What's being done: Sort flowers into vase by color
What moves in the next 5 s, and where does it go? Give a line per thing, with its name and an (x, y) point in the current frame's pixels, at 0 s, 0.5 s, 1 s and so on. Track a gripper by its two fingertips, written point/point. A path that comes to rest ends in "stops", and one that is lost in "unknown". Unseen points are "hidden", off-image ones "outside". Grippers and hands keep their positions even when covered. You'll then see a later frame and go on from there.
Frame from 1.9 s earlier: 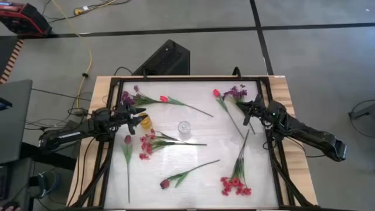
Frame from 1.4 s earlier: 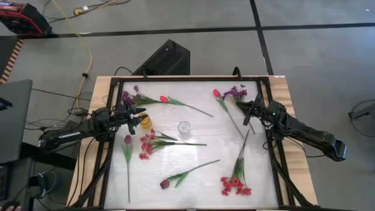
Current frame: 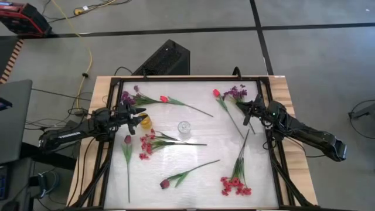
robot's left gripper: (146, 110)/(148, 116) (146, 110)/(148, 116) (145, 107)/(147, 113) (145, 106)/(146, 110) (148, 115)/(148, 121) (147, 115)/(148, 120) (147, 120)/(147, 123) (151, 125)/(151, 126) (152, 128)/(152, 128) (153, 131)/(153, 131) (155, 136)/(155, 136)
robot's right gripper: (236, 104)/(236, 104) (236, 104)/(236, 104) (236, 104)/(236, 104) (236, 104)/(236, 103) (233, 106)/(233, 105) (215, 110)/(215, 109) (192, 122)/(192, 119) (184, 135)/(183, 129) (183, 145)/(181, 138) (182, 152)/(180, 146) (175, 154)/(174, 148)

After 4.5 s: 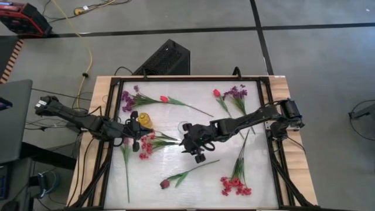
purple flower bunch: (238, 101) (238, 101) (238, 101) (238, 101) (238, 101) (238, 101) (238, 101) (237, 93) (218, 90) (182, 88) (147, 87)
robot's left gripper: (153, 131)/(153, 131) (155, 136)/(155, 136) (152, 144)/(152, 145) (151, 148)/(151, 148) (152, 150)/(152, 150) (153, 150)/(153, 150) (153, 149)/(153, 149) (153, 148)/(153, 149) (151, 138)/(151, 139) (143, 124)/(143, 124) (133, 105)/(133, 105)
robot's right gripper: (182, 152)/(180, 146) (175, 154)/(174, 148) (181, 150)/(183, 144) (212, 140)/(214, 134) (240, 121)/(245, 118) (244, 115)/(249, 112) (242, 116)/(246, 114) (243, 108)/(243, 107) (216, 88)/(216, 87) (165, 104)/(166, 103) (143, 100)/(143, 99)

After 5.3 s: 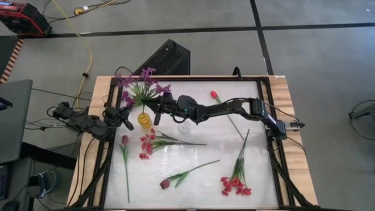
purple flower bunch: (144, 88) (143, 90) (141, 98) (137, 104) stops
robot's left gripper: (133, 105)/(133, 105) (133, 105)/(133, 105) (133, 105)/(133, 105) (133, 105)/(133, 105) (134, 106)/(134, 106) (135, 107)/(135, 107) (134, 104)/(134, 104) (134, 105)/(134, 105) (117, 111)/(117, 111) (117, 82)/(117, 82) (145, 63)/(145, 63)
robot's right gripper: (143, 100)/(143, 99) (143, 102)/(143, 101) (142, 110)/(143, 107) (144, 116)/(146, 107) (169, 115)/(170, 105) (182, 103)/(183, 94) (176, 103)/(178, 95) (187, 97)/(188, 89) (199, 97)/(199, 88) (203, 100)/(203, 91) (203, 112)/(202, 102)

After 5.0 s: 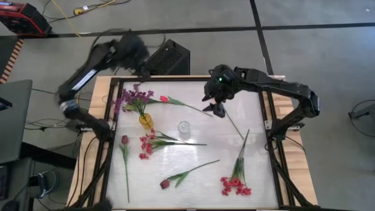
purple flower bunch: (137, 100) (137, 100) (137, 100) (137, 100) (137, 99) (137, 95) (142, 71) (151, 61) (148, 100) (157, 133) (159, 144)
robot's left gripper: (145, 63)/(145, 63) (146, 75)/(146, 75) (154, 88)/(154, 90) (154, 97)/(154, 104) (154, 101)/(153, 105) (154, 94)/(154, 94) (164, 66)/(164, 66) (150, 35)/(150, 35) (145, 88)/(145, 88) (167, 118)/(167, 118) (170, 131)/(170, 131)
robot's right gripper: (203, 112)/(202, 102) (206, 128)/(204, 119) (208, 138)/(206, 128) (210, 143)/(207, 134) (210, 143)/(207, 133) (210, 142)/(207, 132) (206, 130)/(205, 120) (200, 129)/(197, 118) (195, 122)/(191, 115) (185, 124)/(182, 125) (174, 123)/(170, 126)

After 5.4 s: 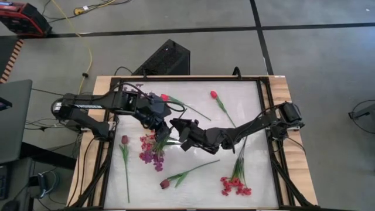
purple flower bunch: (158, 149) (159, 159) (165, 148) (159, 132) (148, 122) (141, 117) (135, 113) (134, 111) (133, 112) (130, 113) (128, 113)
robot's left gripper: (170, 132)/(170, 132) (168, 132)/(169, 134) (158, 103)/(159, 108) (141, 78)/(142, 84) (134, 74)/(135, 80) (138, 75)/(140, 81) stops
robot's right gripper: (174, 118)/(171, 120) (172, 125)/(172, 125) (175, 139)/(174, 138) (154, 124)/(154, 123) (141, 121)/(141, 120) (137, 117)/(137, 116) (138, 112)/(138, 111) (137, 113)/(138, 112) (137, 114)/(137, 113) (136, 113)/(136, 112) (133, 115)/(133, 114)

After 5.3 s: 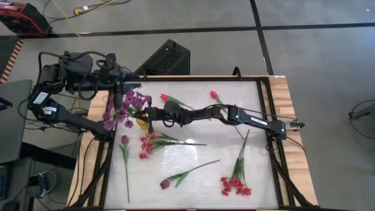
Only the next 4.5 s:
purple flower bunch: (130, 103) (129, 103) (133, 102) (137, 100) stops
purple flower bunch: (126, 114) (124, 113) (135, 117) (148, 123) (147, 126) (147, 126) (147, 126) (145, 123) (140, 117) (133, 119)
robot's right gripper: (132, 115)/(132, 114) (133, 117)/(133, 115) (134, 118)/(134, 115) (148, 118)/(147, 109) (163, 118)/(161, 110) (190, 109)/(190, 101) (175, 134)/(174, 129) (151, 135)/(151, 135) (143, 104)/(143, 103) (144, 95)/(144, 95)

